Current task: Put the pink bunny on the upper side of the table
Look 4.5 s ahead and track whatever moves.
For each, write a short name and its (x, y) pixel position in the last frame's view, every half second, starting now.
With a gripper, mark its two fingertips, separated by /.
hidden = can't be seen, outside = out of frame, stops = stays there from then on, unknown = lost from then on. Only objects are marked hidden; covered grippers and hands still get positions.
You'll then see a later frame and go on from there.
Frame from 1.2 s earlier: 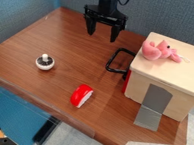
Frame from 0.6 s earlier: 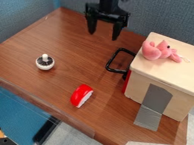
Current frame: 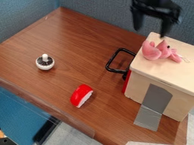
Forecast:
pink plush bunny: (160, 51) (169, 51) (167, 51) (161, 53) (142, 42) (120, 27) (105, 21) (102, 25) (98, 26) (81, 41)
black robot gripper: (137, 30)/(162, 38) (156, 41)/(179, 52) (158, 45)/(175, 53) (155, 49)/(164, 54) (136, 40)/(143, 43) (114, 27)/(121, 29) (99, 20)/(106, 22) (95, 23)/(101, 25) (91, 23)/(98, 25) (86, 14)/(99, 18)

